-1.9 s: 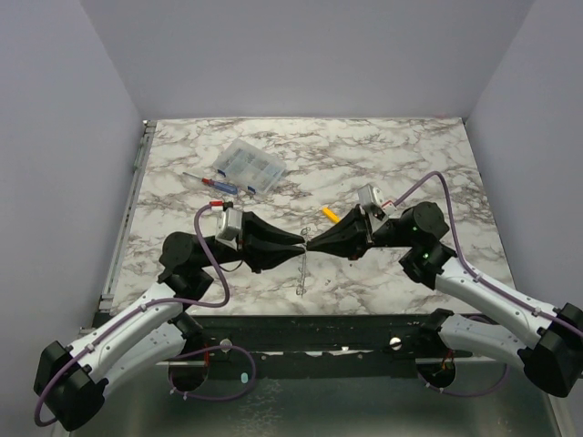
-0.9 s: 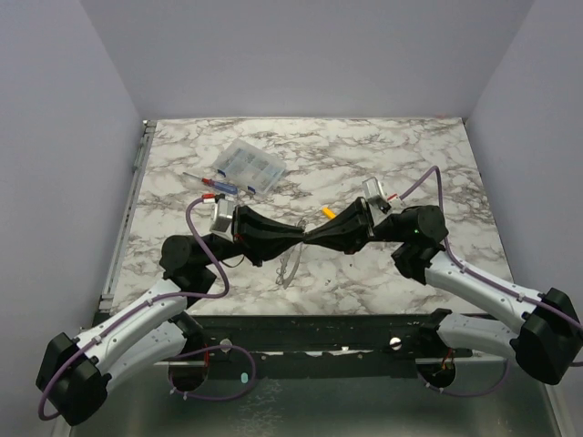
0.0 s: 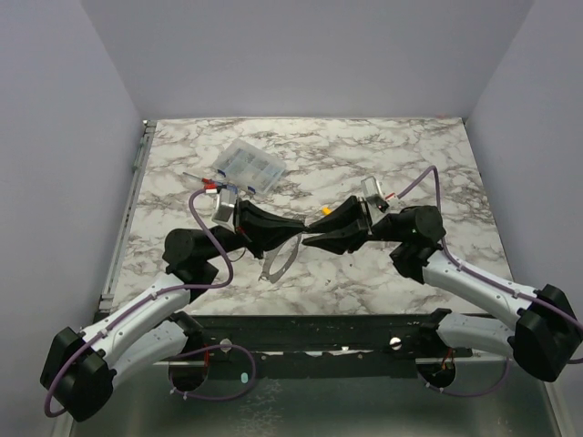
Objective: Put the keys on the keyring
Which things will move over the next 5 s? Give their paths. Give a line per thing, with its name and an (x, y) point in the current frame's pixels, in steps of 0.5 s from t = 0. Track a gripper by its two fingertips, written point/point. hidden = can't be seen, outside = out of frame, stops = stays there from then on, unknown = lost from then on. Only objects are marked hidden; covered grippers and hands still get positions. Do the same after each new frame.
large metal keyring plate with small rings: (283, 250) (288, 253) (292, 261) (283, 250) (292, 252) (304, 254) (297, 258) (302, 252) (297, 245) stops
robot's right gripper: (304, 242)/(302, 232) (302, 235)/(302, 234) (301, 234)/(301, 234) (302, 235)/(302, 233) (307, 245)/(306, 229) (306, 242)/(307, 227) (322, 220)/(330, 203) (344, 202)/(371, 196) (362, 208)/(394, 219) (377, 210)/(402, 222) (390, 225)/(402, 233)

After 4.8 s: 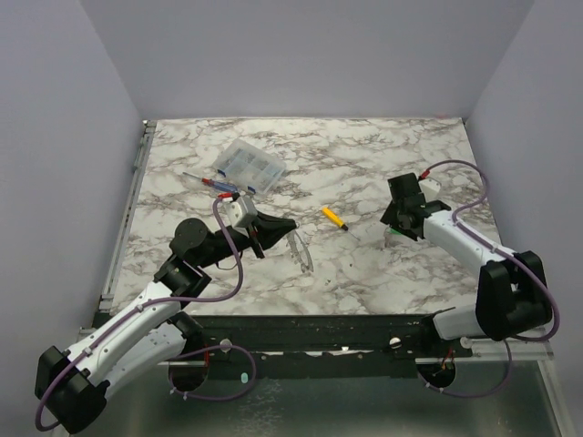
key with green tag: (391, 234) (391, 234) (390, 233) (387, 231) (380, 231) (375, 248) stops
robot's right gripper: (390, 220)/(405, 230) (389, 226)/(398, 232) (391, 228)/(394, 230) (395, 219)/(395, 219) (377, 226)/(377, 226) (371, 240)/(375, 242) (363, 235)/(380, 239) (369, 238)/(378, 240) (371, 245)/(375, 245) stops

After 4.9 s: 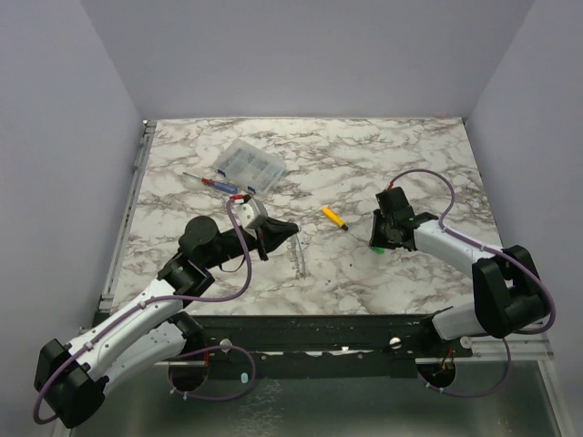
key with green tag: (375, 248) (376, 248) (370, 238) (344, 227) (327, 241) (323, 249) (314, 245) (312, 247) (308, 245) stops
robot's right gripper: (372, 243)/(377, 244) (373, 244)/(376, 244) (371, 234)/(371, 234) (347, 219)/(347, 219) (330, 234)/(330, 233) (326, 243)/(326, 243) (316, 238)/(316, 237) (314, 238)/(314, 237) (310, 237)/(310, 237) (309, 233)/(309, 233) (309, 230)/(309, 230)

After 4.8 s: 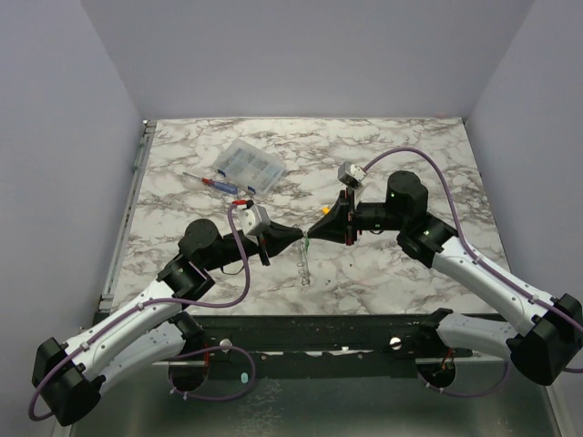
robot's right gripper: (309, 231)/(309, 231) (310, 230)/(310, 230) (309, 230)/(309, 229) (308, 230)/(308, 230) (309, 231)/(309, 231) (307, 235)/(311, 224) (315, 230)/(320, 215) (315, 247)/(318, 225) (313, 253)/(312, 234) (309, 246)/(308, 236) (306, 246)/(305, 238)

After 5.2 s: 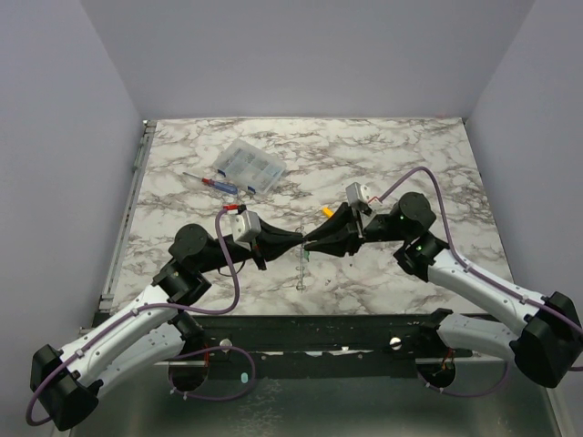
large metal keyring plate with small rings: (301, 259) (300, 259) (302, 255) (310, 258) (318, 260) (316, 263) (311, 272) (310, 274) (309, 266) stops
key with green tag: (307, 253) (307, 253) (309, 247) (317, 250) (326, 254) (321, 259) (318, 264) (315, 265) (312, 259) stops
robot's left gripper: (303, 237)/(303, 237) (303, 237)/(303, 237) (302, 232)/(304, 239) (295, 221)/(305, 248) (300, 227)/(307, 250) (307, 240)/(310, 254) (310, 245)/(312, 253) (314, 254)/(314, 254) (309, 246)/(309, 246) stops
robot's right gripper: (305, 247)/(304, 239) (304, 244)/(304, 243) (307, 234)/(307, 233) (324, 225)/(324, 225) (325, 243)/(326, 242) (317, 250)/(317, 249) (314, 255)/(314, 255) (314, 258)/(314, 257) (311, 261)/(311, 247) (308, 256)/(308, 246) (307, 250)/(307, 248)

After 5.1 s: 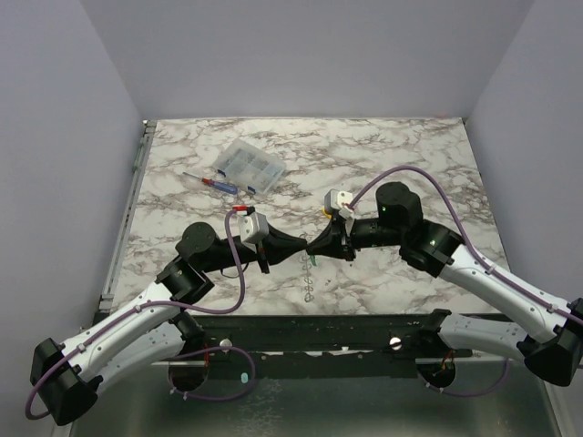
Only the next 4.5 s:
large metal keyring plate with small rings: (307, 269) (305, 257) (314, 260) (315, 274) (313, 276) (315, 277) (313, 277) (311, 273) stops
key with green tag: (312, 259) (317, 255) (329, 259) (331, 271) (330, 275) (330, 274) (325, 271) (314, 261) stops
robot's left gripper: (308, 243)/(308, 243) (304, 233)/(309, 249) (311, 241)/(314, 256) (316, 253)/(317, 262) (319, 258)/(319, 263) (320, 258)/(320, 263) (316, 260)/(316, 260) (312, 255)/(312, 255) stops
robot's right gripper: (307, 249)/(307, 249) (311, 245)/(311, 244) (321, 250)/(321, 249) (321, 262)/(321, 261) (319, 266)/(319, 266) (321, 266)/(321, 265) (316, 267)/(317, 256) (321, 263)/(323, 245) (312, 255)/(312, 251) (312, 257)/(312, 254)

